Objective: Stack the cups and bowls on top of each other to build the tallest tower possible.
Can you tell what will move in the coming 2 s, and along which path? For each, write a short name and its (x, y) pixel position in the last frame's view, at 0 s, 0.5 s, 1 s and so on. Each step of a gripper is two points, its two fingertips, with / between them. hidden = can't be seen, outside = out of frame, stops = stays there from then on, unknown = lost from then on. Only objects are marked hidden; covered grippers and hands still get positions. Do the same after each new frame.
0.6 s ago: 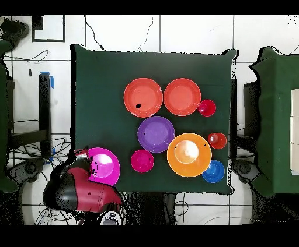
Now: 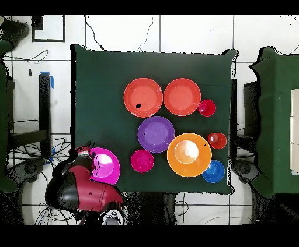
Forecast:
gripper: (92, 143)/(95, 151) (93, 143)/(95, 151) (94, 139)/(97, 147) (97, 135)/(100, 143) (100, 133)/(102, 140)

